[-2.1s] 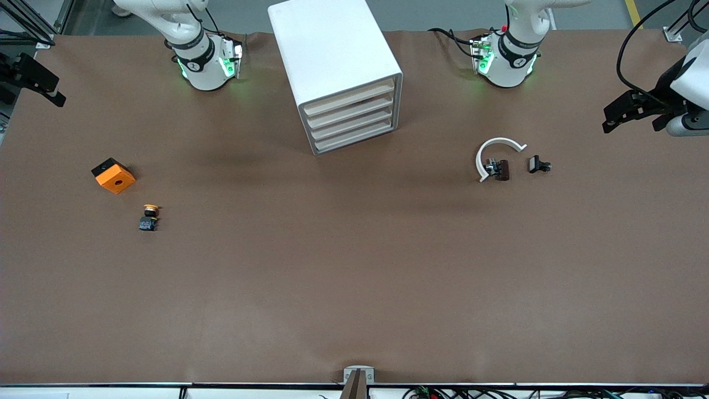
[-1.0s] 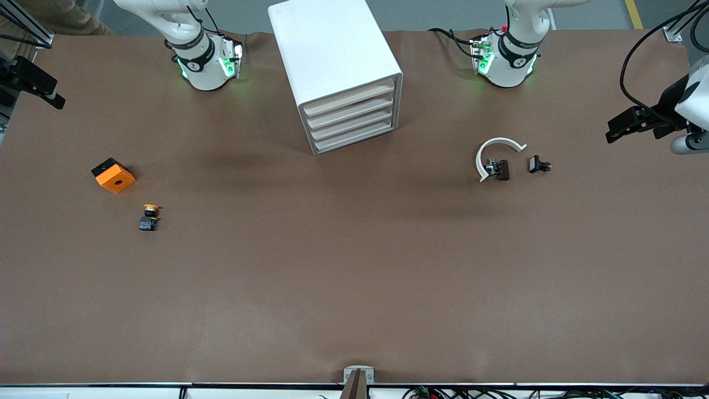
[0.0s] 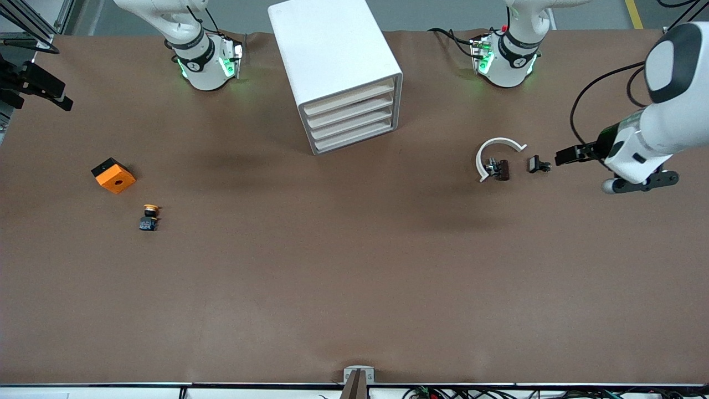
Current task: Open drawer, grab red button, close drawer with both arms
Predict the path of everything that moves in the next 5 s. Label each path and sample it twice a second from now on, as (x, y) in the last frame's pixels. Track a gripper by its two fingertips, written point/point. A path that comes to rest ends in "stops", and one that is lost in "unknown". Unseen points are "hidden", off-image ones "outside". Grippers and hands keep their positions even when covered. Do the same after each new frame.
robot's left gripper: (558, 162)/(593, 156) (515, 175)/(548, 165) (476, 183)/(504, 164) (452, 184)/(473, 159) (431, 168)/(447, 141) (425, 157)/(434, 131) (409, 141)/(412, 119) (397, 132)/(397, 113) (389, 119)/(389, 104) (382, 108)/(382, 97) (383, 107)/(383, 98)

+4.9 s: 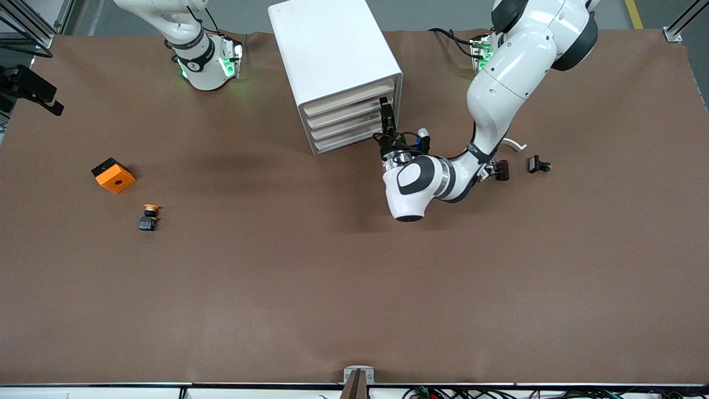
white drawer: (339, 81) (339, 81) (339, 81) (339, 82) (342, 89) (344, 93) (347, 101) (351, 109) (356, 120) (360, 129) (362, 133)
red button with black base: hidden hidden hidden hidden (363, 103) (364, 104) (368, 110) (371, 119) (376, 129) (381, 138) (383, 141)
robot's left gripper: (383, 108)/(382, 97) (381, 103)/(381, 95) (381, 99)/(381, 94) (382, 99)/(381, 95) (386, 104)/(386, 100) (388, 107)/(388, 104) (393, 117)/(393, 113) (399, 127)/(399, 123) (405, 137)/(404, 133) (411, 145)/(411, 141) (414, 148)/(414, 144)
robot's right gripper: (13, 109)/(60, 112) (13, 109)/(60, 112) (13, 109)/(60, 112) (13, 108)/(60, 112) (11, 108)/(58, 112) (18, 118)/(65, 121) (29, 134)/(74, 137) (44, 156)/(86, 159) (48, 176)/(89, 180) (58, 170)/(97, 181) (134, 153)/(164, 179)

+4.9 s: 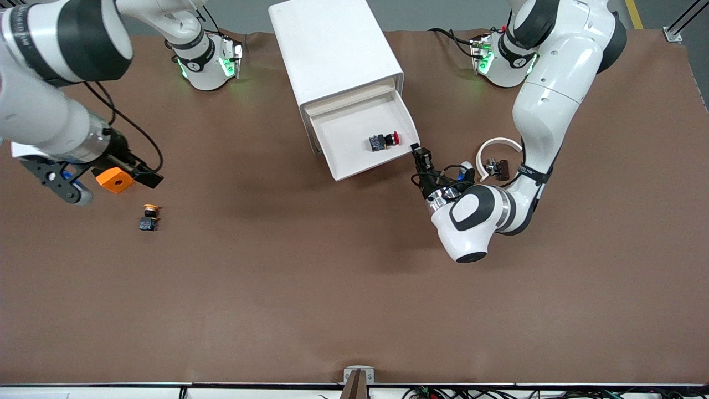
robot's left gripper: (414, 148)/(414, 144) (415, 154)/(414, 140) (413, 158)/(413, 137) (423, 158)/(426, 136) (441, 153)/(456, 127) (446, 159)/(471, 134) (431, 179)/(458, 160) (423, 195)/(451, 181) (420, 189)/(449, 179) (418, 192)/(447, 182) (420, 196)/(449, 186)
robot's right gripper: (126, 155)/(156, 179) (192, 146)/(218, 172) (261, 142)/(282, 171) (309, 149)/(325, 179) (339, 148)/(349, 178) (357, 139)/(366, 169) (362, 136)/(370, 165) (365, 132)/(374, 161) (366, 131)/(375, 160) (372, 140)/(376, 153) (376, 142)/(380, 155)

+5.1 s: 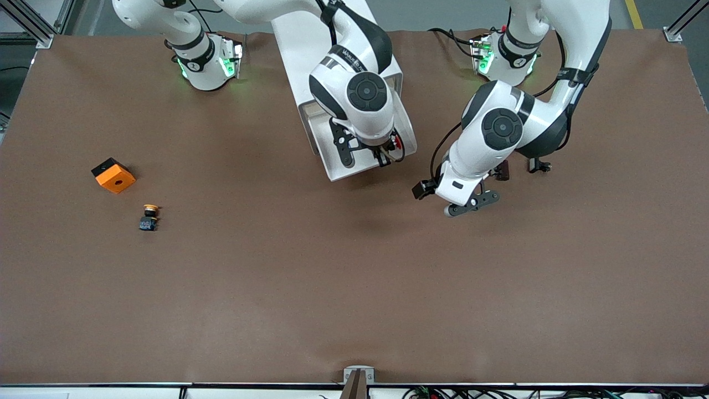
white drawer: (361, 133) (361, 133) (361, 133) (361, 133) (361, 133) (360, 131) (356, 123) (351, 113) (346, 100) (341, 87) (340, 84)
red button with black base: (387, 144) (361, 147) (296, 166) (224, 201) (204, 224) (193, 228) (189, 227) (193, 222) (192, 216) stops
robot's left gripper: (420, 196)/(449, 186) (422, 198)/(451, 187) (413, 197)/(441, 185) (391, 191)/(419, 178) (380, 188)/(408, 175) (367, 175)/(395, 163) (363, 170)/(390, 157) (351, 160)/(378, 146) (342, 147)/(368, 133) (336, 137)/(361, 122) (331, 132)/(356, 116)
robot's right gripper: (376, 144)/(380, 157) (353, 152)/(364, 162) (284, 177)/(299, 184) (205, 215)/(221, 218) (196, 234)/(210, 237) (183, 238)/(196, 241) (183, 233)/(195, 236) (182, 230)/(194, 232) (182, 221)/(194, 223) stops

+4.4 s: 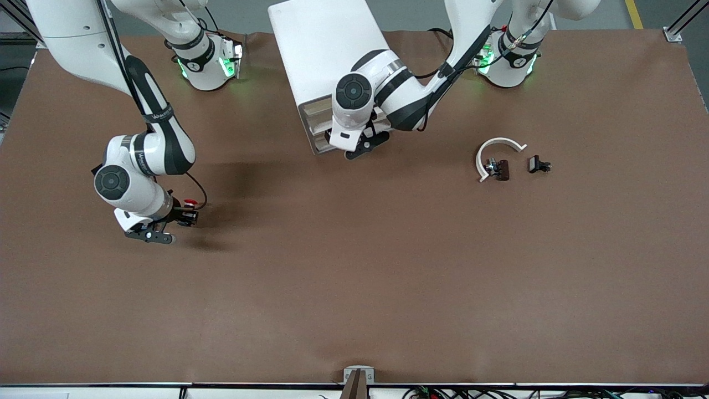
robot's left gripper: (337, 138)/(362, 124) (332, 134)/(357, 119) (331, 131)/(356, 115) (331, 130)/(356, 114) (334, 125)/(359, 108) (337, 142)/(362, 124) (362, 174)/(387, 155) (414, 200)/(442, 183) (503, 194)/(538, 185) (528, 172)/(565, 168) (538, 164)/(576, 161)
robot's right gripper: (179, 219)/(191, 221) (178, 220)/(191, 222) (180, 220)/(193, 222) (182, 222)/(195, 223) (181, 223)/(195, 225) (163, 224)/(192, 228) (108, 218)/(143, 220) (67, 194)/(108, 197) (37, 184)/(83, 188) (46, 174)/(91, 177) (17, 156)/(59, 159)

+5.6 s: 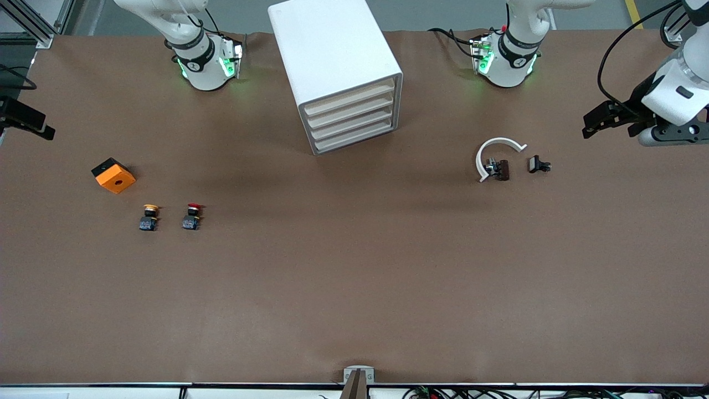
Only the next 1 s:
robot's right gripper: (4, 132)/(52, 135) (8, 126)/(57, 129) (12, 116)/(59, 120)

